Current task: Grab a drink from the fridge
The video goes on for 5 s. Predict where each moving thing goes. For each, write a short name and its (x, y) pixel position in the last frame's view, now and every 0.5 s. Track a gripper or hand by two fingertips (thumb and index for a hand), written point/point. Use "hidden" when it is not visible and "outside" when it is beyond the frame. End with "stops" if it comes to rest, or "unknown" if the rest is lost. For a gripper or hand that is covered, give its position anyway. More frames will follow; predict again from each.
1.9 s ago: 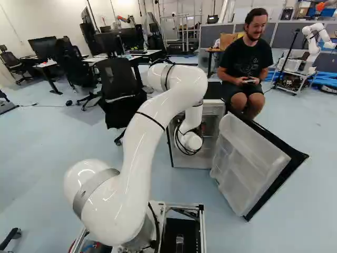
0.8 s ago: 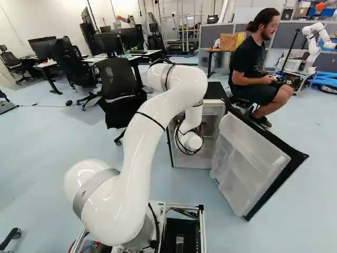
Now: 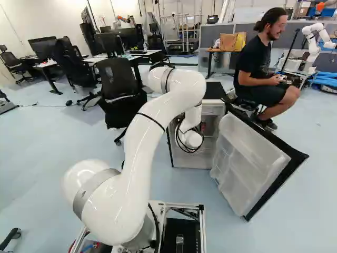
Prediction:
white game controller: (282, 78) (286, 79) (288, 79) (289, 79) (289, 79) (289, 79) (291, 79) (293, 79) hidden hidden hidden
metal-framed wheeled platform: (245, 111) (247, 111) (248, 111) (249, 111) (249, 111) (249, 111) (250, 112) (252, 112) (272, 120) (292, 128) (310, 132)
robot gripper: (184, 130)/(202, 130) (184, 129)/(201, 129) (184, 128)/(201, 128) (186, 128)/(199, 128) (189, 127)/(196, 127) stops
hand on the left: (280, 76)/(283, 80) (283, 77)/(287, 81) (286, 77)/(290, 81) (286, 77)/(291, 81) (286, 77)/(291, 82) (286, 77)/(291, 81) (288, 77)/(292, 81) (291, 76)/(295, 81) outside outside outside
hand on the right: (281, 75)/(285, 77) (285, 76)/(289, 79) (288, 76)/(292, 78) (288, 76)/(292, 78) (289, 76)/(293, 79) (289, 76)/(293, 79) (290, 76)/(294, 78) (292, 75)/(297, 78) outside outside outside

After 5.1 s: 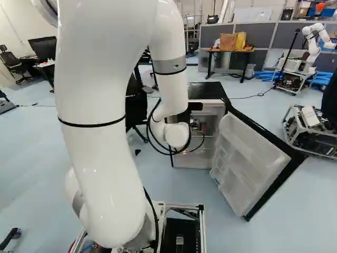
red soda can: (190, 127) (190, 126) (190, 125) (191, 124) (192, 121) (193, 115) (194, 109) (196, 102) (196, 97) (195, 94) (194, 92)
metal-framed wheeled platform: (313, 133) (333, 135) hidden hidden hidden hidden hidden hidden hidden hidden hidden
robot gripper: (185, 127)/(194, 127) (185, 126)/(194, 126) (186, 124)/(194, 124) (186, 123)/(195, 123) (187, 120)/(196, 120) (189, 114)/(197, 114) (190, 108)/(199, 108) (191, 101)/(200, 101) (191, 96)/(200, 96) (191, 92)/(200, 92) (189, 91)/(198, 91)

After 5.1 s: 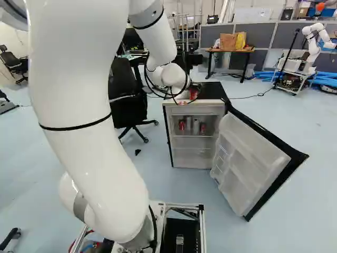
robot gripper: (189, 91)/(198, 91) (187, 90)/(199, 90) (183, 90)/(202, 90) (183, 91)/(206, 91) (185, 92)/(209, 92) (190, 94)/(215, 94) (202, 95)/(228, 100) (210, 96)/(238, 105) (217, 98)/(245, 110) (223, 102)/(252, 117) (231, 105)/(260, 120)

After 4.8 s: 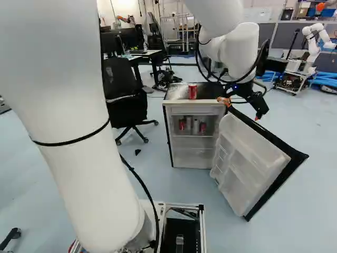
black mini fridge door: (255, 161) (255, 161) (255, 161) (255, 161) (255, 161) (255, 161) (255, 161) (255, 161) (255, 161) (249, 162) (239, 164)
robot gripper: (227, 104)/(255, 120) (237, 105)/(266, 121) (246, 105)/(274, 119) (252, 106)/(279, 120) (257, 108)/(284, 121) (262, 111)/(289, 125) (263, 114)/(289, 128) (261, 117)/(287, 131) (259, 120)/(284, 136) (254, 124)/(279, 140) (248, 127)/(272, 144)

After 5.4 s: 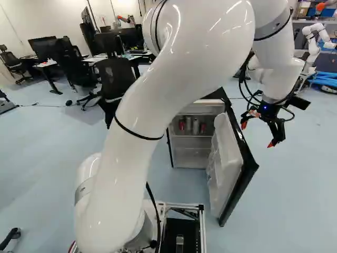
black mini fridge door: (231, 166) (218, 164) (209, 161) (205, 157) (202, 154) (200, 152) (198, 149) (197, 148) (196, 146) (196, 144) (196, 142)
robot gripper: (243, 130)/(267, 147) (234, 132)/(257, 150) (224, 134)/(247, 153) (215, 136)/(237, 155) (205, 137)/(227, 154) (194, 137)/(216, 153) (185, 137)/(207, 151) (176, 135)/(199, 148) (171, 133)/(194, 144) (168, 130)/(191, 139) (170, 126)/(193, 133)

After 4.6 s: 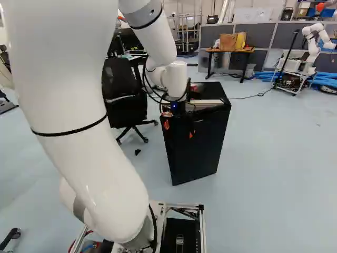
black mini fridge door: (196, 144) (196, 142) (196, 140) stops
robot gripper: (167, 130)/(190, 138) (171, 125)/(193, 132) (174, 121)/(196, 126) (176, 118)/(198, 122) (177, 116)/(200, 118) (178, 115)/(201, 116) (178, 115)/(201, 116) (176, 110)/(200, 110) (175, 103)/(200, 102) (178, 93)/(202, 93) (180, 92)/(202, 92)

